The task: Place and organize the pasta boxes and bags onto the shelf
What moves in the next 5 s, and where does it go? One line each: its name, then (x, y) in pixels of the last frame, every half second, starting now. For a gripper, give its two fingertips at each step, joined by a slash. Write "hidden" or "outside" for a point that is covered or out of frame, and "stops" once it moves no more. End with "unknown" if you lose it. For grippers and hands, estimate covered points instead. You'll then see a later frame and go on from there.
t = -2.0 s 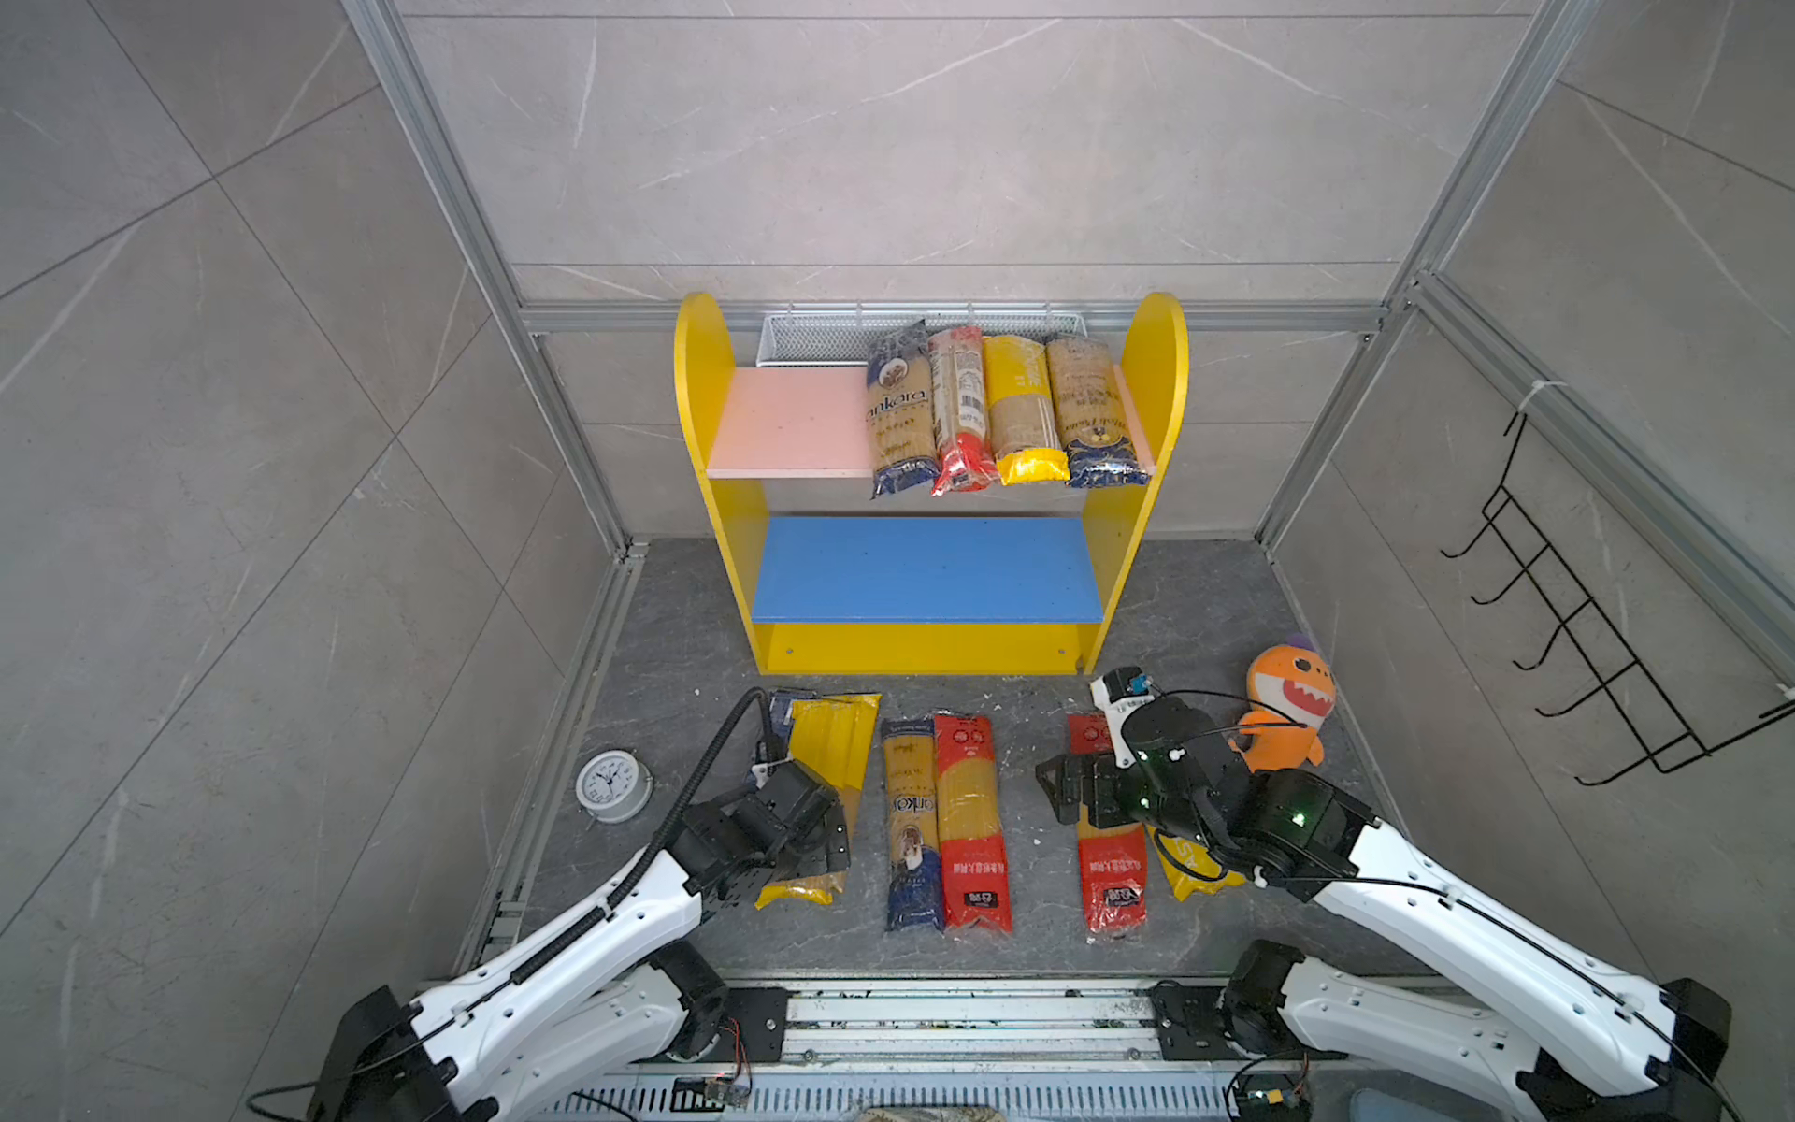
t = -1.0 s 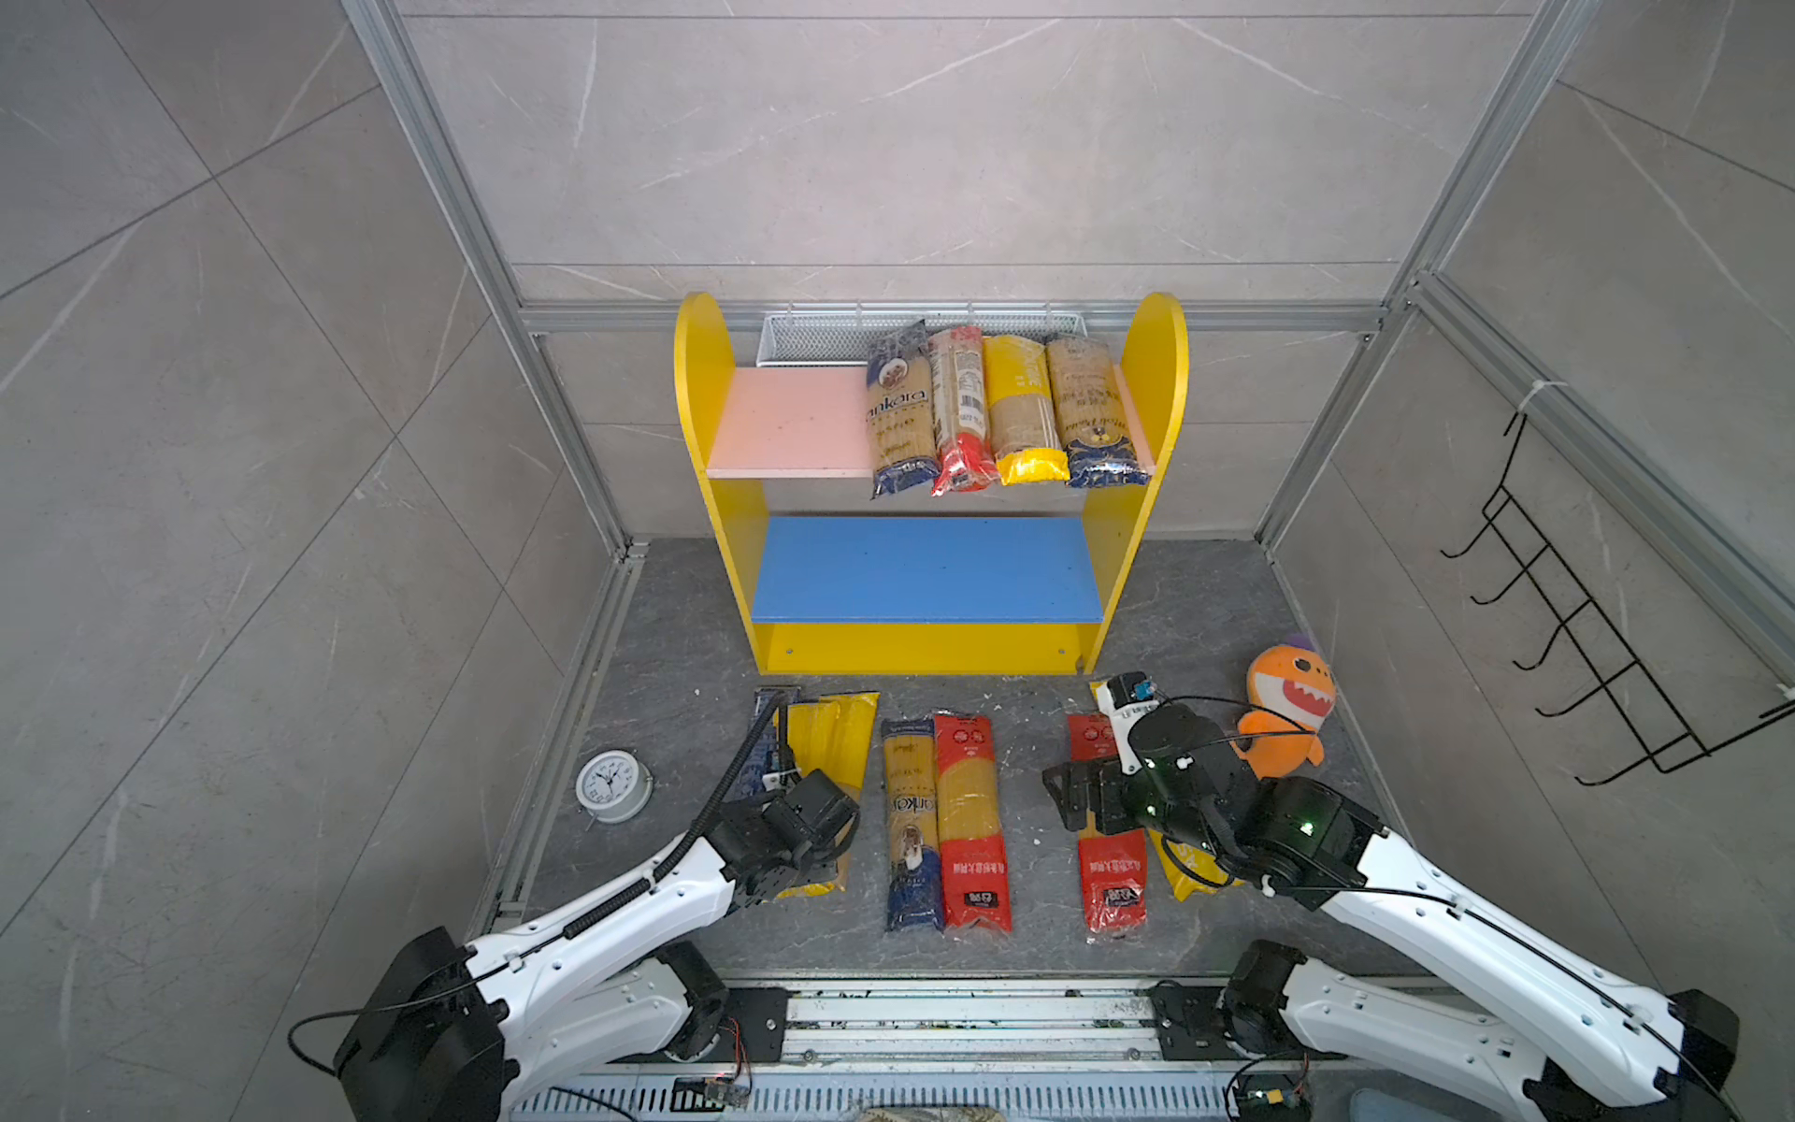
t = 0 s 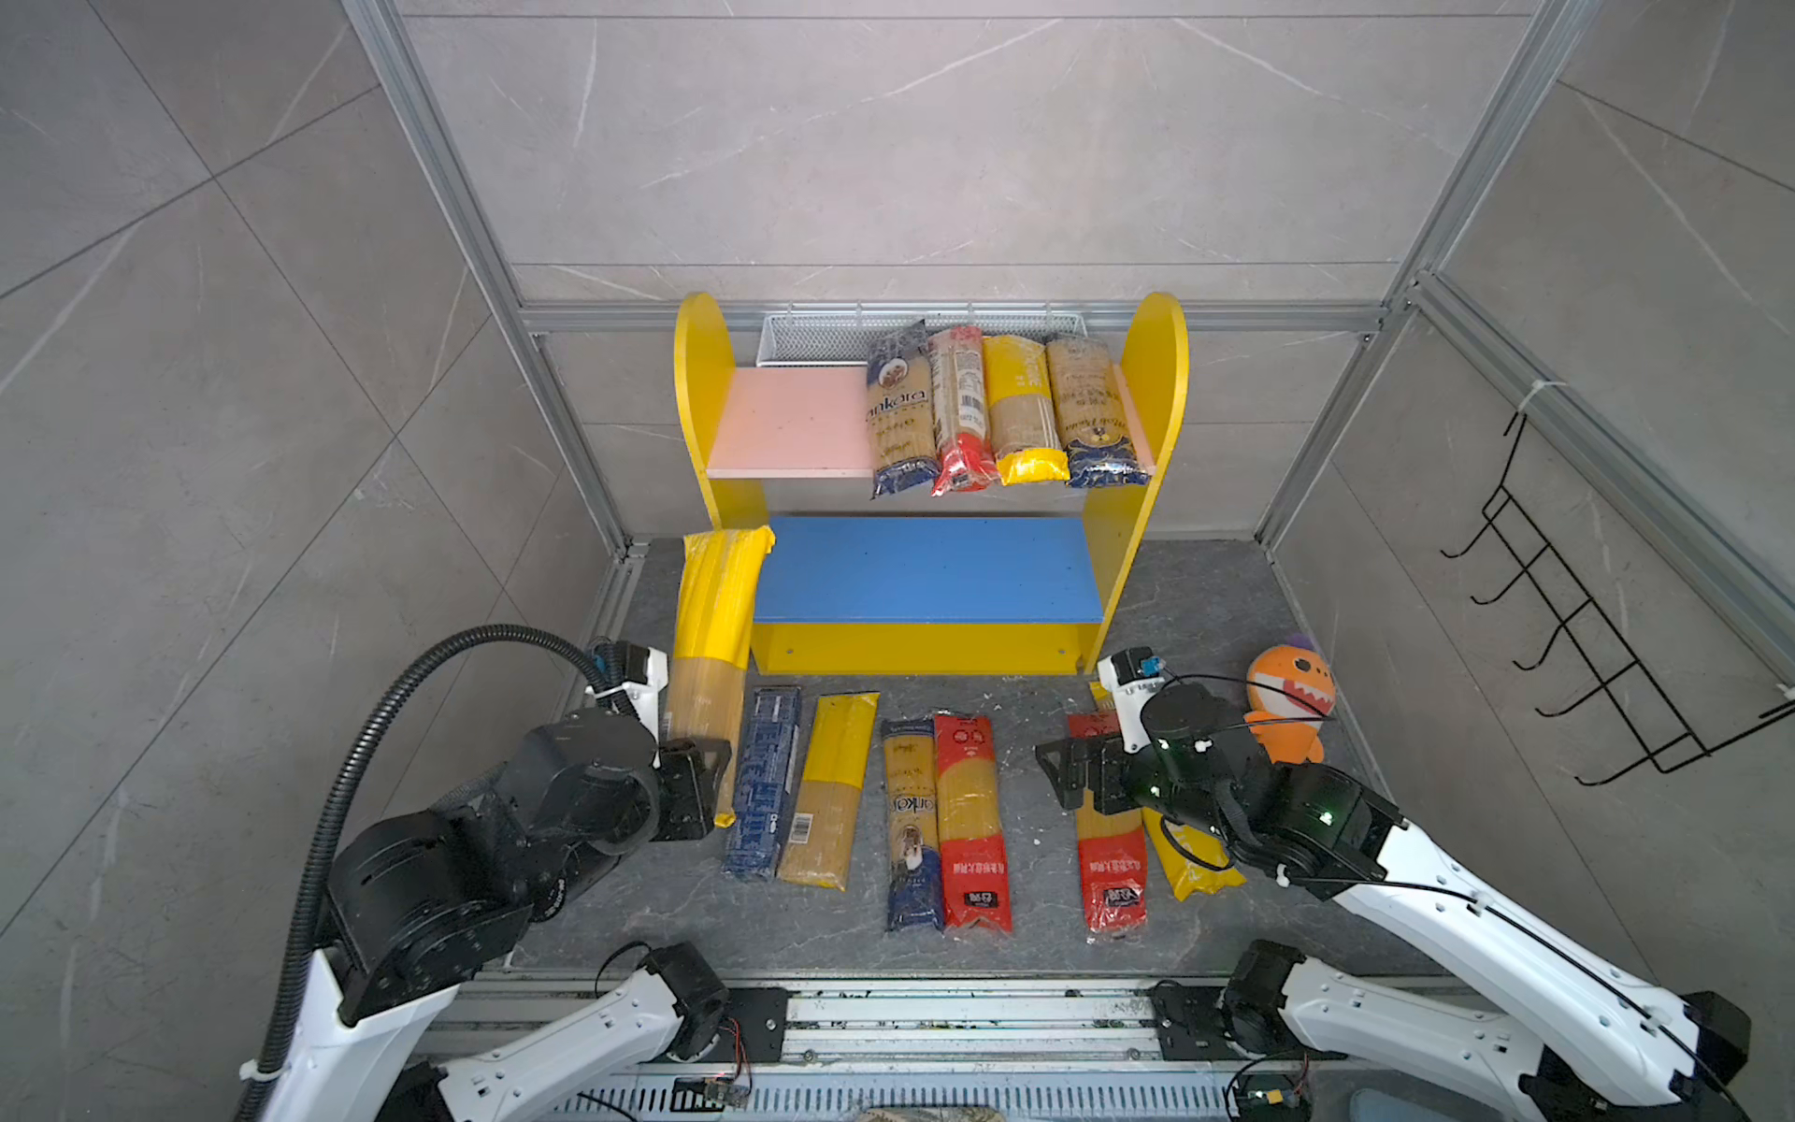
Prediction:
yellow spaghetti bag: (712, 673) (814, 516) (819, 393) (831, 379) (836, 415) stops
robot's left gripper: (699, 753)/(728, 752) (777, 617)/(808, 621) (801, 464)/(829, 462) (815, 434)/(839, 430) (806, 394)/(868, 382) (774, 466)/(847, 454) (699, 652)/(779, 640) (717, 800)/(789, 777) (728, 833)/(794, 803) stops
robot's right gripper: (1038, 752)/(1107, 738) (1037, 737)/(1107, 721) (1034, 730)/(1105, 714) (1051, 724)/(1125, 712) (1056, 717)/(1131, 708) (1050, 722)/(1123, 712) (1054, 735)/(1126, 724) (1046, 746)/(1117, 736) (1040, 753)/(1110, 742) stops

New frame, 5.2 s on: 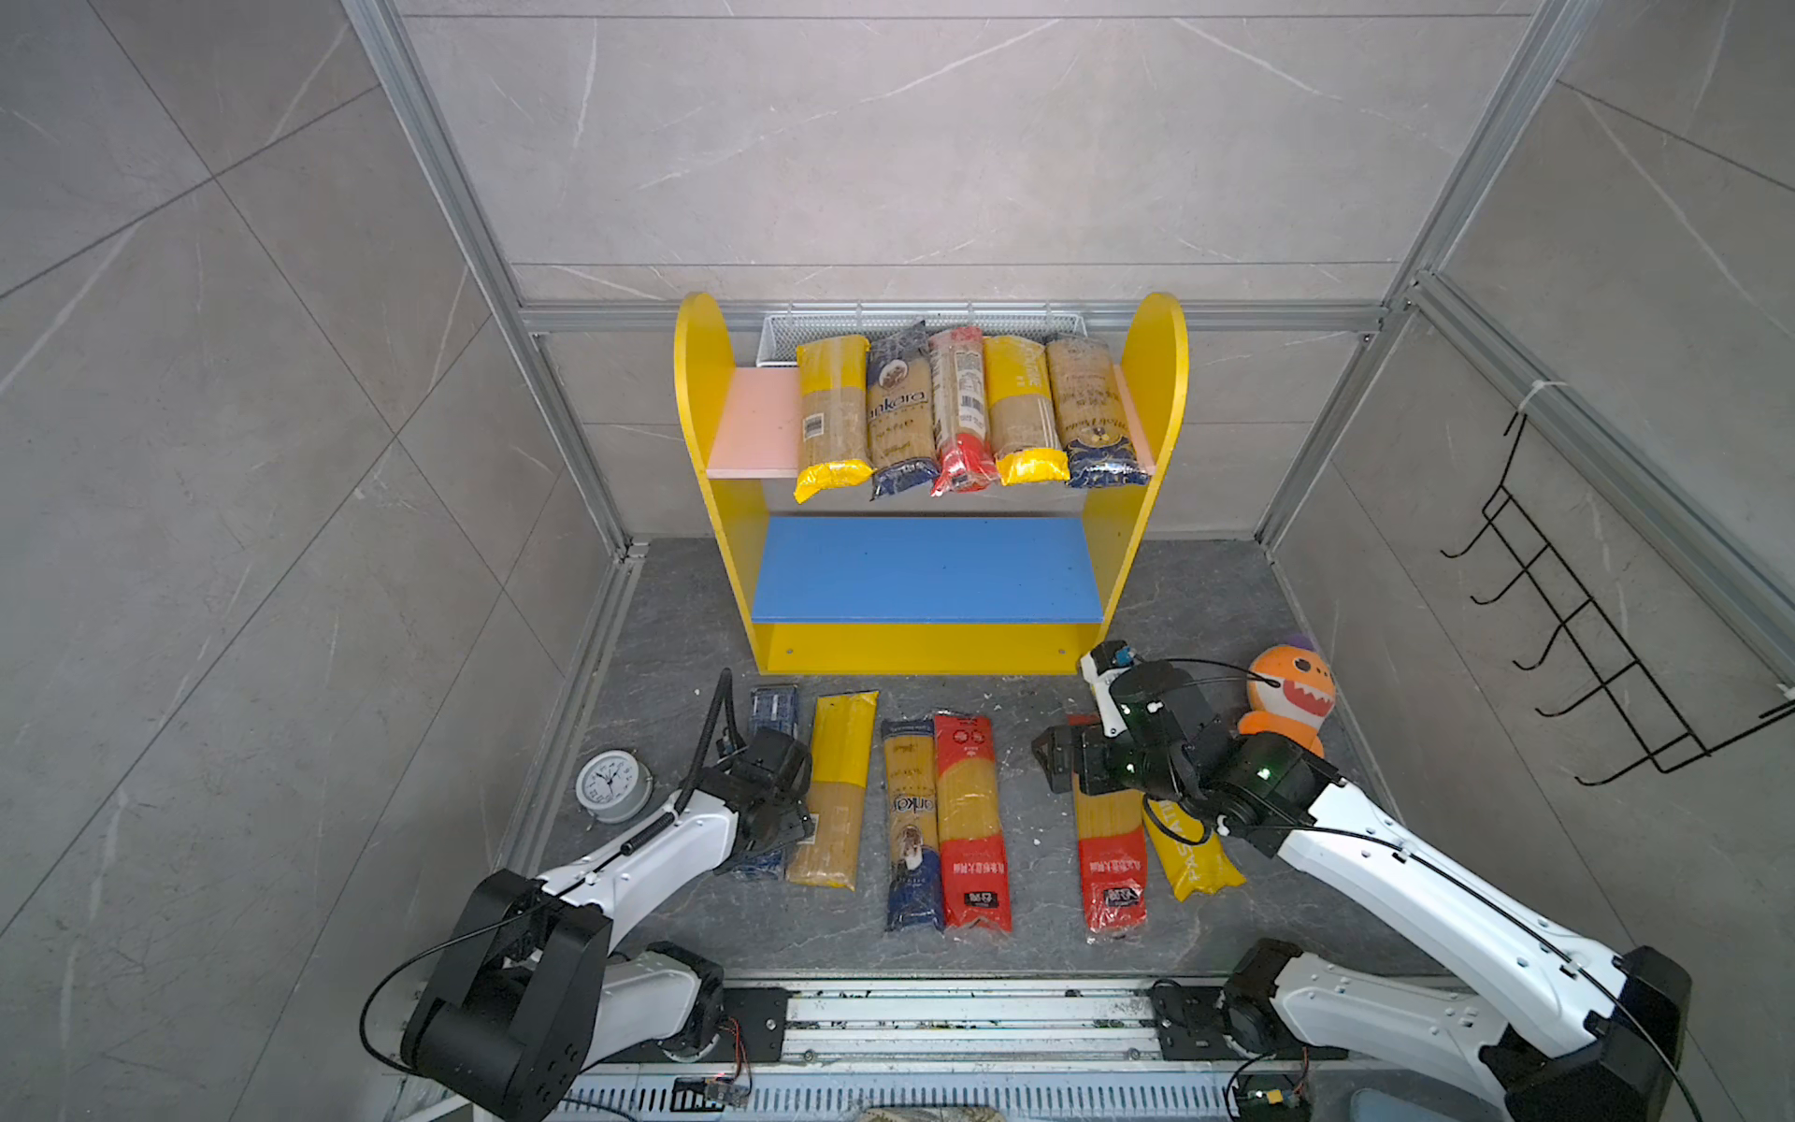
dark blue pasta box: (763, 783) (763, 783) (760, 760) (750, 695) (774, 594) (798, 494) (818, 400) (784, 342) (752, 360) (757, 396) (755, 398)
robot's left gripper: (741, 838)/(796, 814) (774, 817)/(792, 809) (757, 818)/(778, 811) (737, 765)/(762, 761) (711, 713)/(738, 712) (755, 579)/(783, 581) (764, 481)/(793, 487) (736, 419)/(763, 423) (726, 412)/(751, 413) (707, 379)/(771, 377) (708, 432)/(777, 429)
robot's right gripper: (1034, 747)/(1103, 735) (1039, 745)/(1108, 733) (1038, 747)/(1106, 734) (1035, 738)/(1103, 725) (1034, 726)/(1101, 713) (1038, 718)/(1106, 705) (1034, 694)/(1104, 680) (1025, 674)/(1096, 660) (1016, 673)/(1088, 660) (1019, 669)/(1091, 658) (1031, 681)/(1103, 670)

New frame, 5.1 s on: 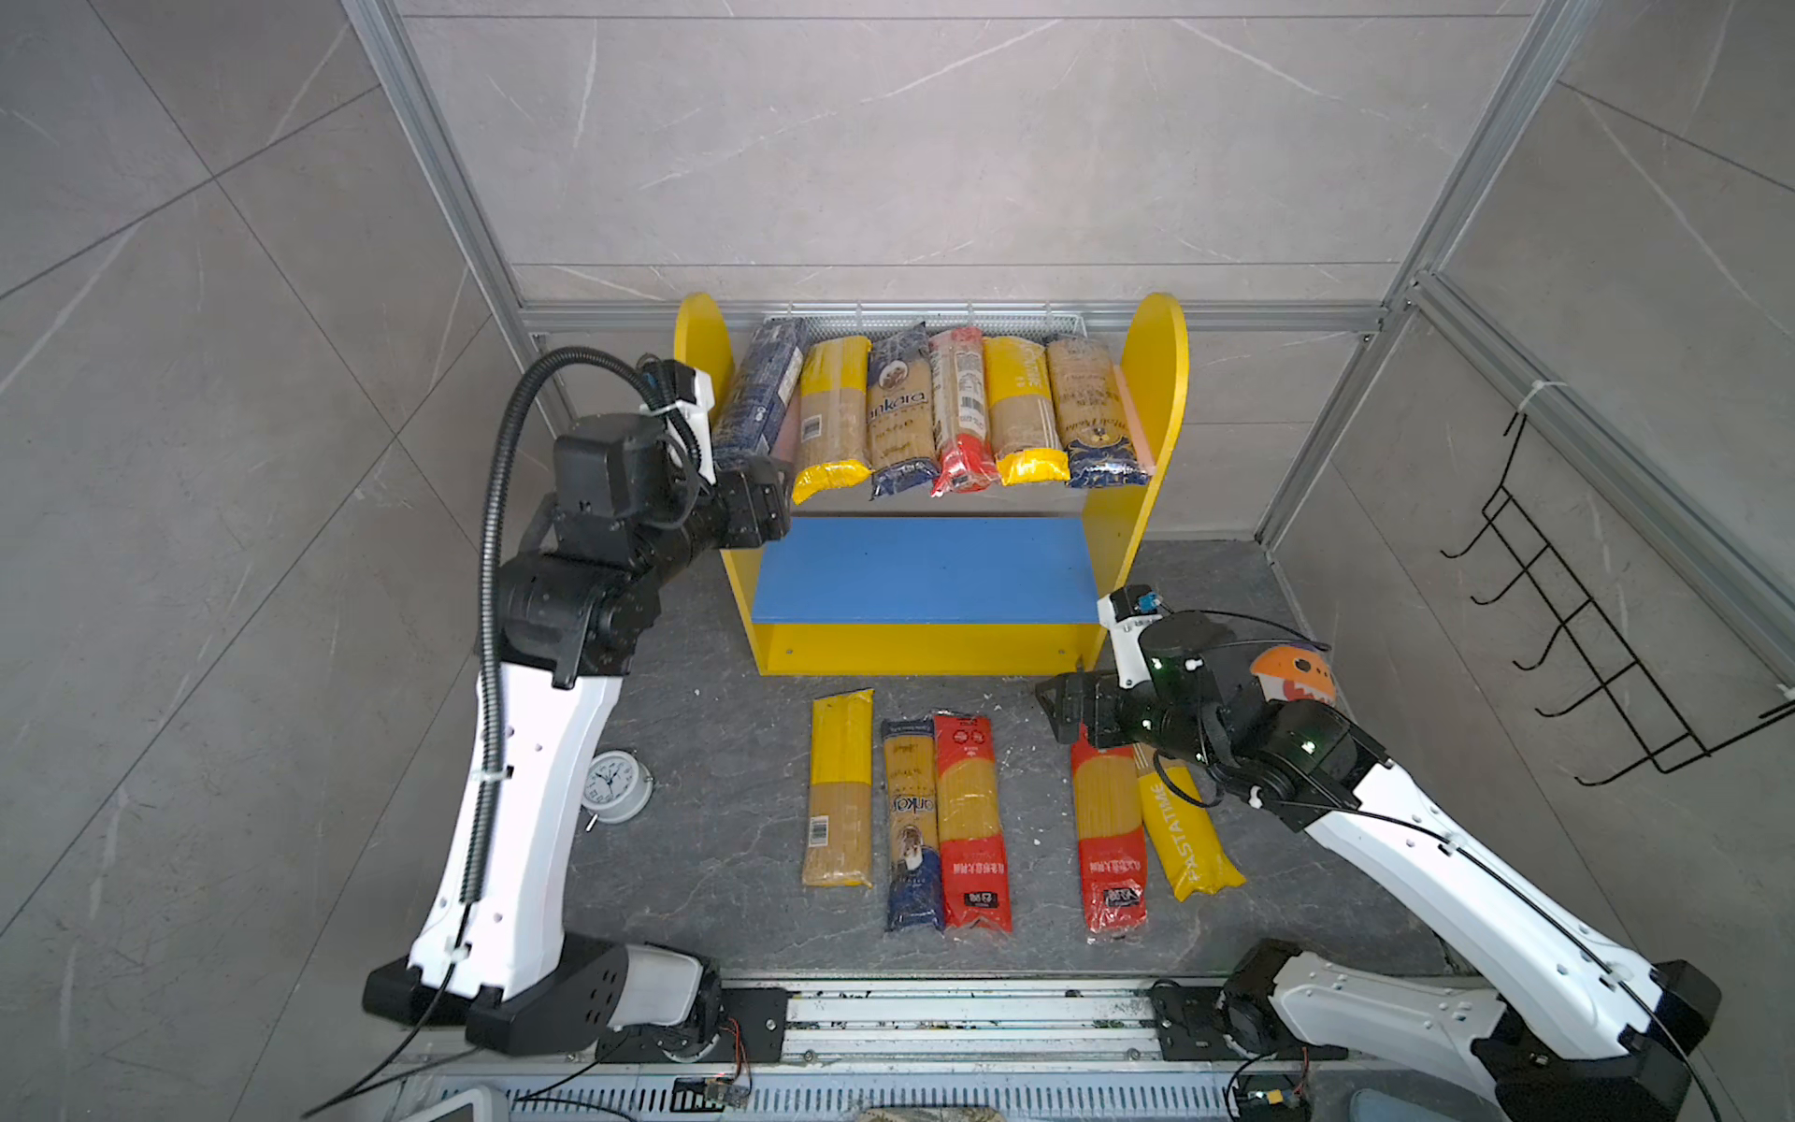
robot's left gripper: (711, 472)/(781, 469) (685, 639)/(752, 632) (716, 747)/(777, 732) (750, 787)/(806, 770) (790, 817)/(848, 808) (784, 809)/(843, 800) (769, 807)/(837, 797) (763, 807)/(832, 796) stops
robot's right gripper: (1038, 690)/(1110, 679) (1073, 736)/(1143, 728) (1080, 787)/(1151, 786) (1054, 819)/(1124, 816) (1006, 849)/(1074, 838) (958, 868)/(1027, 851) (937, 879)/(1006, 862) (960, 872)/(1030, 855) (960, 874)/(1029, 857) (976, 863)/(994, 860) (986, 879)/(1006, 874)

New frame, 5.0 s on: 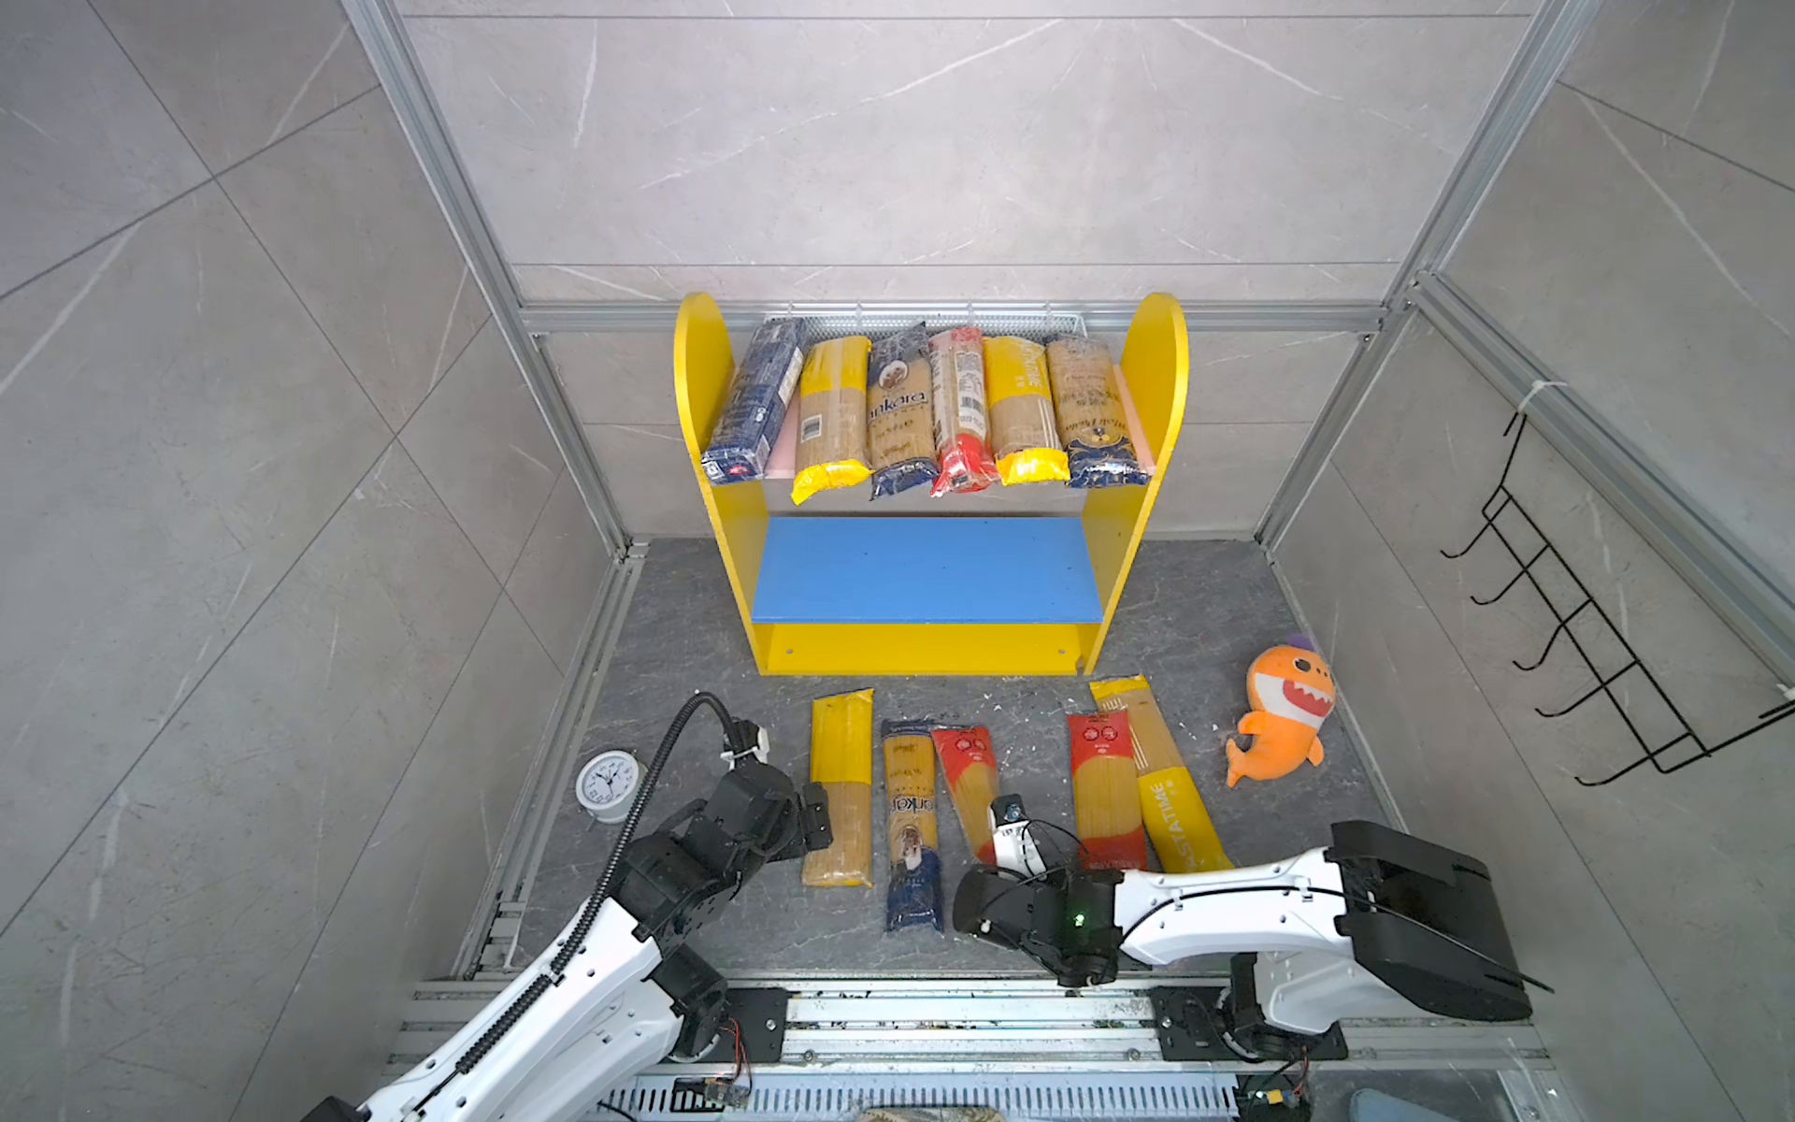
red spaghetti bag: (982, 827) (984, 816) (1001, 704) (1029, 595) (1048, 577) stops
robot's left gripper: (753, 804)/(823, 792) (750, 791)/(823, 779) (755, 785)/(827, 775) (762, 758)/(835, 751) (759, 750)/(833, 743) (755, 753)/(830, 746) (753, 765)/(826, 757) (766, 810)/(835, 800) (768, 844)/(837, 833) (747, 840)/(817, 824) (730, 839)/(801, 821)
robot's right gripper: (986, 879)/(1006, 874) (996, 867)/(1015, 859) (1007, 759)/(1027, 754) (1026, 641)/(1045, 638) (1058, 599)/(1076, 598) (1041, 585)/(1095, 583) (1053, 610)/(1113, 611) (1020, 715)/(1085, 707) (960, 847)/(1030, 820) (902, 909)/(971, 875) (880, 915)/(949, 883)

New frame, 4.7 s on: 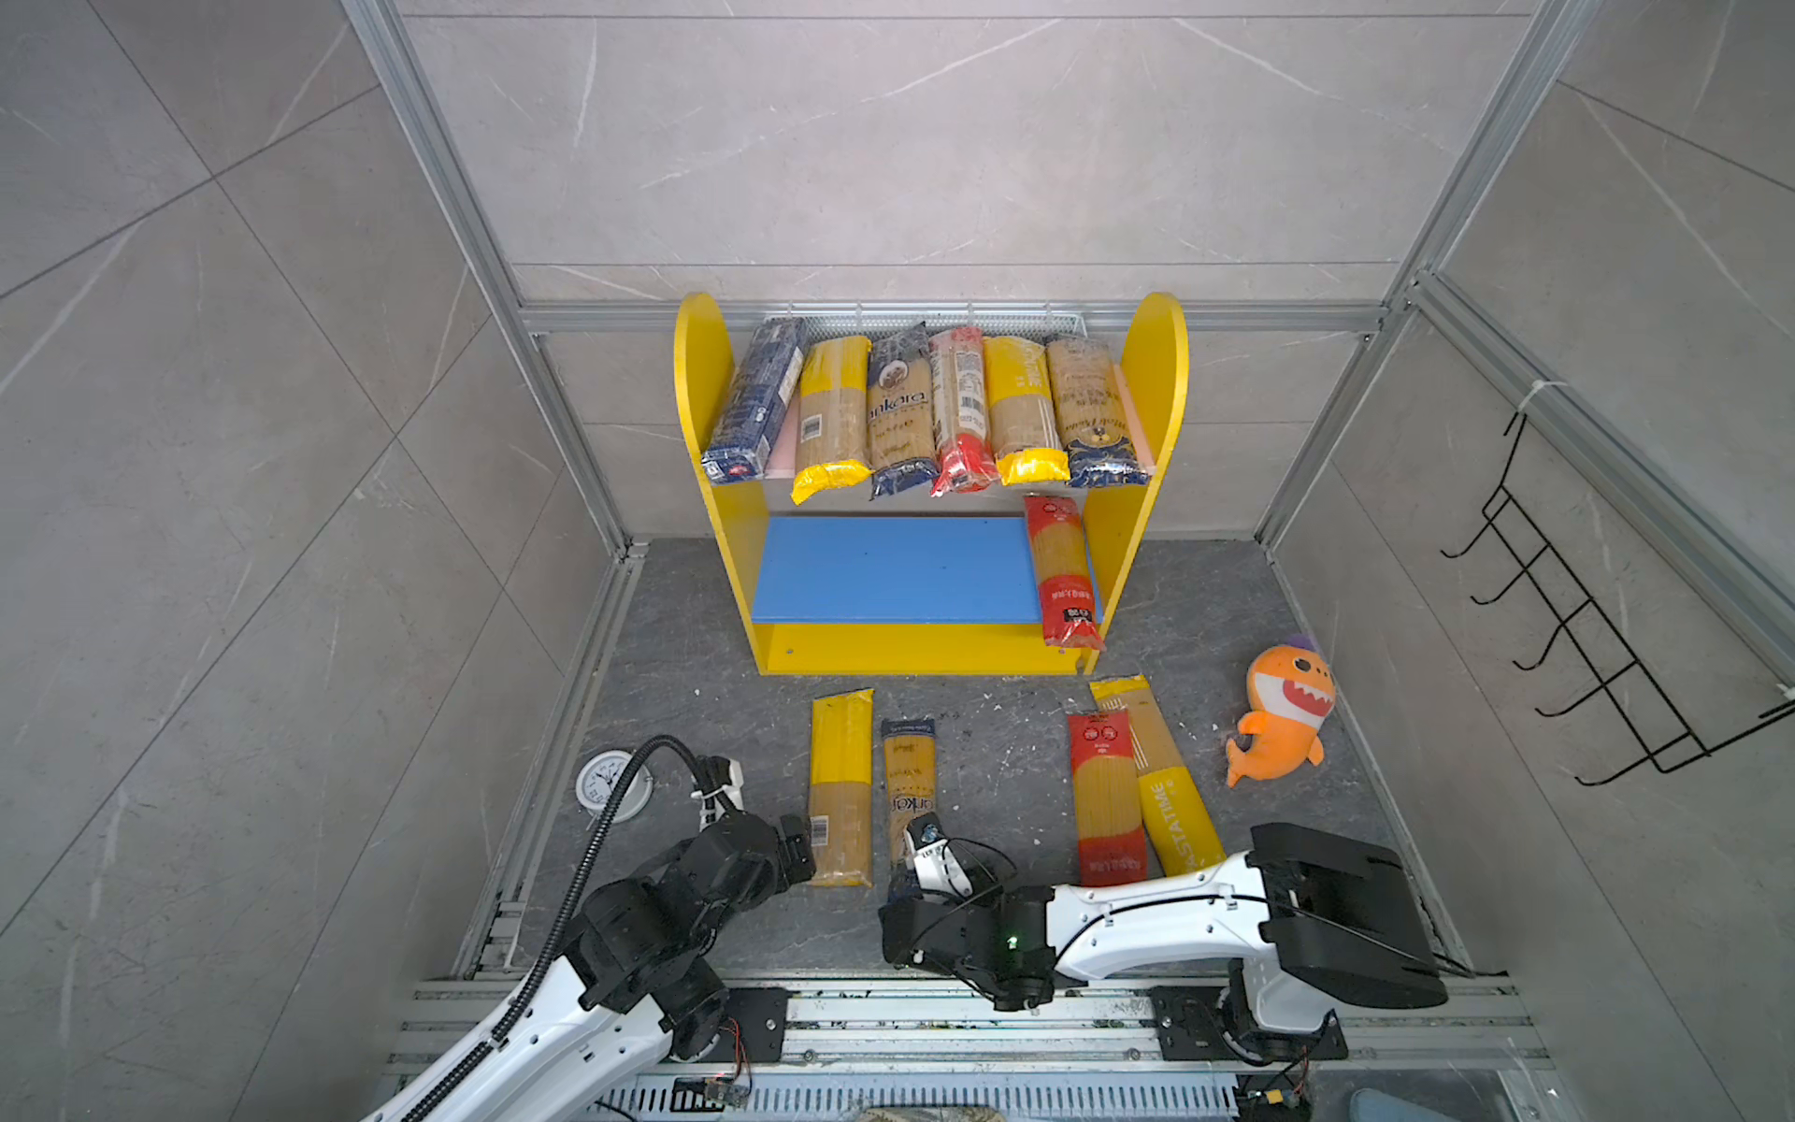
navy and clear spaghetti bag: (912, 822) (912, 822) (912, 817) (927, 821) (942, 827) (951, 827) (956, 825) (968, 813) (972, 727) (969, 629) (998, 583)
robot's left gripper: (738, 836)/(808, 819) (729, 840)/(800, 822) (727, 837)/(799, 819) (727, 835)/(799, 817) (732, 821)/(806, 802) (737, 813)/(811, 794) (739, 803)/(813, 783) (740, 781)/(815, 761) (744, 760)/(822, 742) (747, 750)/(825, 736) (742, 745)/(821, 733)
robot's right gripper: (886, 911)/(956, 878) (882, 913)/(950, 882) (907, 891)/(935, 881) (926, 890)/(953, 880) (955, 896)/(981, 885) (969, 895)/(994, 884) (975, 886)/(998, 877) (990, 871)/(1013, 859) (996, 787)/(1020, 778) (970, 671)/(997, 666) (981, 625)/(1007, 624)

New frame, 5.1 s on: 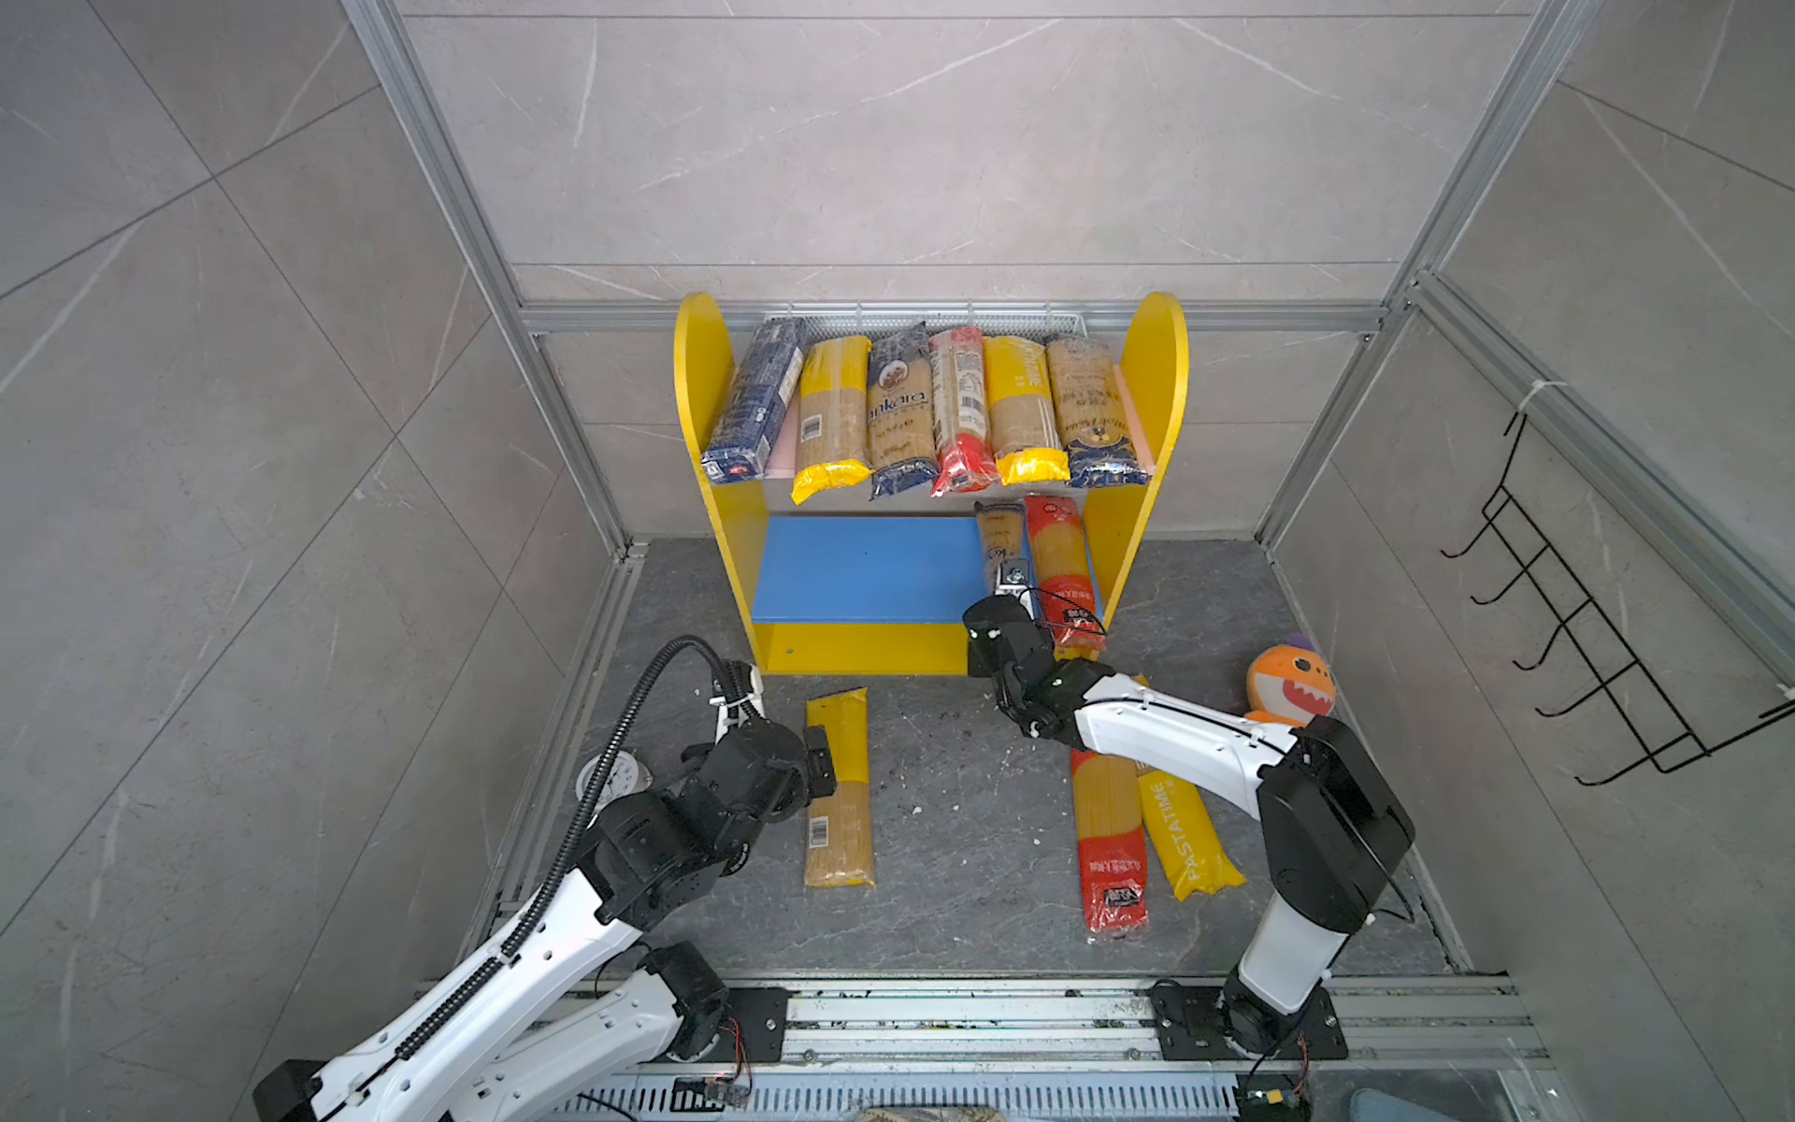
yellow and clear spaghetti bag: (836, 788) (836, 788) (836, 788) (836, 788) (836, 788) (836, 788) (838, 789) (833, 794) (816, 783) (833, 724) (796, 642)
robot's left gripper: (740, 744)/(820, 732) (739, 748)/(819, 736) (735, 764)/(814, 751) (745, 820)/(818, 804) (775, 848)/(843, 831) (799, 858)/(869, 844) (814, 849)/(874, 836) (838, 832)/(857, 827) (804, 839)/(826, 836) (810, 782)/(834, 782) (784, 688)/(806, 688)
robot's right gripper: (988, 619)/(1014, 619) (986, 610)/(1024, 611) (972, 590)/(1030, 593) (956, 710)/(1017, 702) (974, 809)/(1039, 791) (994, 827)/(1059, 809) (1015, 830)/(1080, 811) (1021, 831)/(1087, 813) (1001, 830)/(1067, 810) (981, 803)/(1047, 780) (994, 775)/(1060, 760)

